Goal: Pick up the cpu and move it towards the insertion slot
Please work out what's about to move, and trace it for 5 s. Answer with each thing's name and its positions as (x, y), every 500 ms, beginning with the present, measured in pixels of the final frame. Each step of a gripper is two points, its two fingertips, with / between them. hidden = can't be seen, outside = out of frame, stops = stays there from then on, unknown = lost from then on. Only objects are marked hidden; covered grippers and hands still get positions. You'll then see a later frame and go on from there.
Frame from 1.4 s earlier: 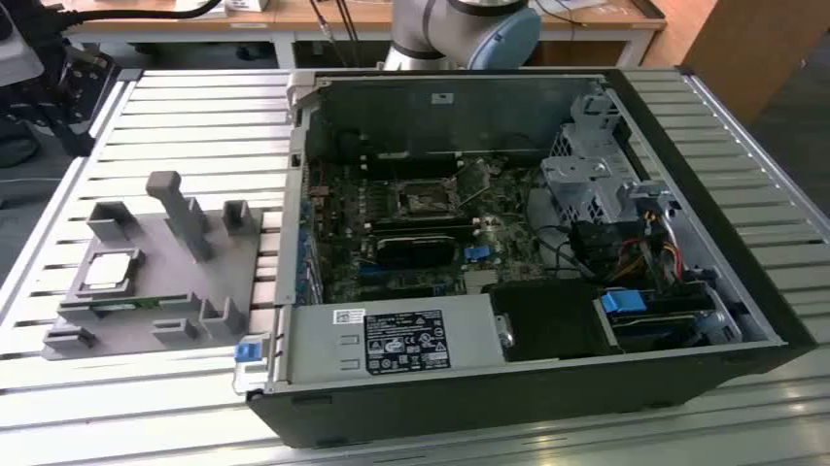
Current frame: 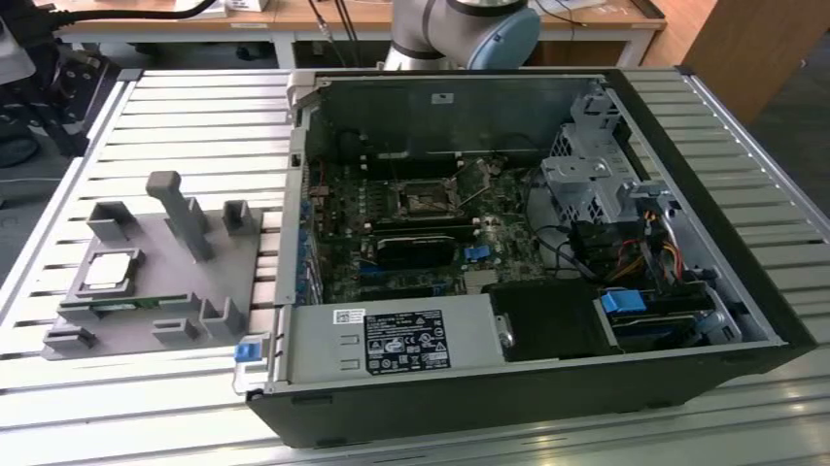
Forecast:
gripper: (77, 148)/(76, 148) (73, 149)/(73, 149) (69, 149)/(69, 149) (66, 150)/(65, 150) (60, 152)/(60, 152) (55, 154)/(54, 154) (53, 158)/(52, 158) (51, 163)/(50, 164) (51, 169)/(50, 170) (53, 175)/(53, 175) (55, 180)/(54, 180)

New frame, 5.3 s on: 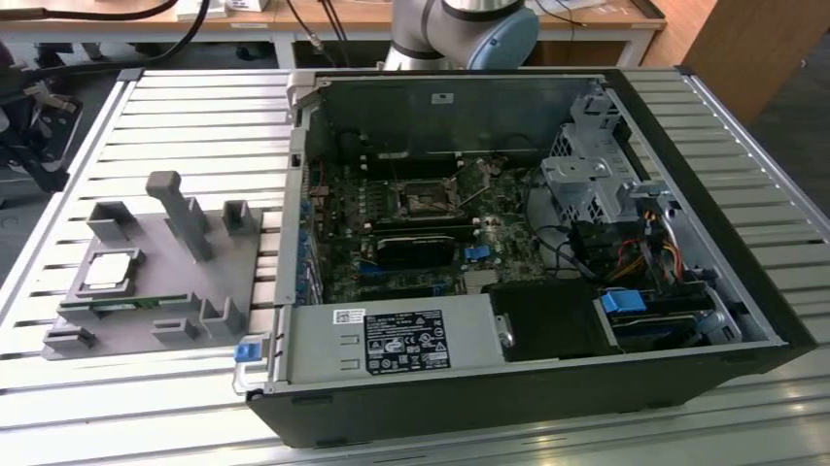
gripper: (56, 183)/(56, 183) (58, 188)/(57, 188) (59, 194)/(58, 194) (58, 201)/(57, 201) (65, 207)/(58, 207) (79, 212)/(52, 214) (93, 216)/(43, 219) (97, 221)/(47, 224) (100, 225)/(49, 229) (105, 229)/(43, 233) (108, 235)/(47, 239)

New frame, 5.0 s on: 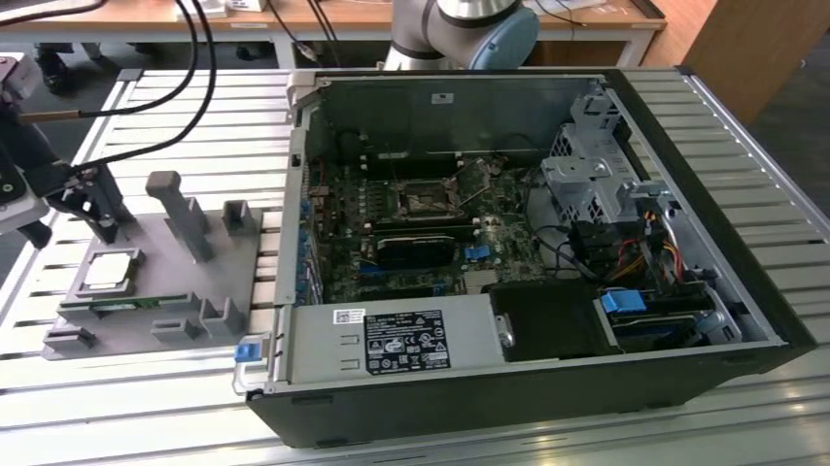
gripper: (108, 235)/(47, 239) (111, 241)/(51, 245) (115, 245)/(56, 249) (118, 250)/(59, 254) (119, 252)/(61, 256) (122, 255)/(64, 259) (125, 258)/(68, 262) (127, 259)/(71, 263) (129, 262)/(74, 266) stops

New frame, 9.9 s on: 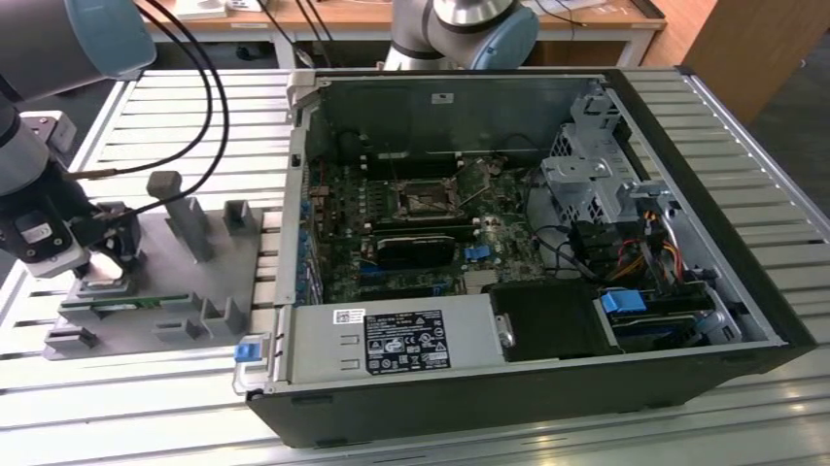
silver square CPU: (105, 268) (103, 266) (100, 263) (99, 262) (97, 261) (95, 259) (93, 258) (91, 256) (89, 254) stops
gripper: (127, 268)/(88, 271) (125, 265)/(85, 268) (124, 264)/(84, 267) (122, 262)/(82, 265) (121, 261)/(80, 264) (119, 259)/(78, 262) (117, 257)/(76, 260) (116, 255)/(74, 258) (114, 253)/(72, 256) stops

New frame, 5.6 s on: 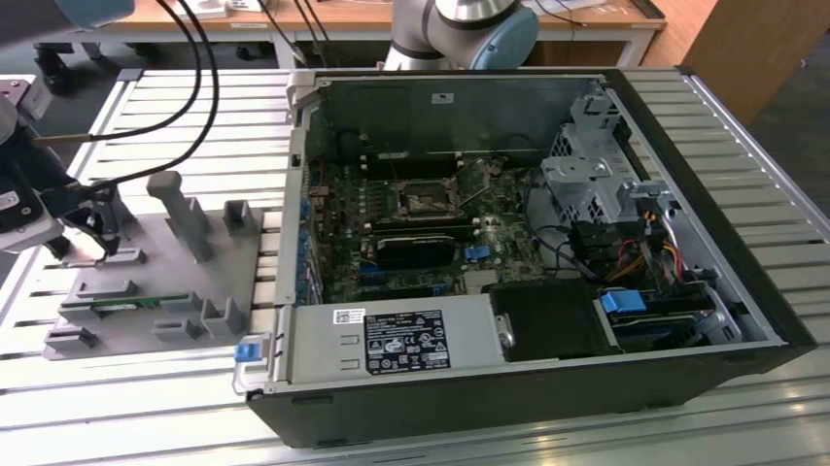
silver square CPU: (83, 249) (81, 247) (79, 245) (77, 243) (75, 241) (72, 239) (70, 237) (67, 235) (65, 233) stops
gripper: (110, 248)/(67, 251) (108, 246)/(66, 249) (106, 244)/(63, 247) (104, 242)/(61, 245) (102, 239)/(58, 242) (100, 237)/(56, 240) (99, 235)/(54, 238) (96, 233)/(51, 236) (94, 231)/(49, 233) (92, 228)/(47, 231) (89, 225)/(43, 228)

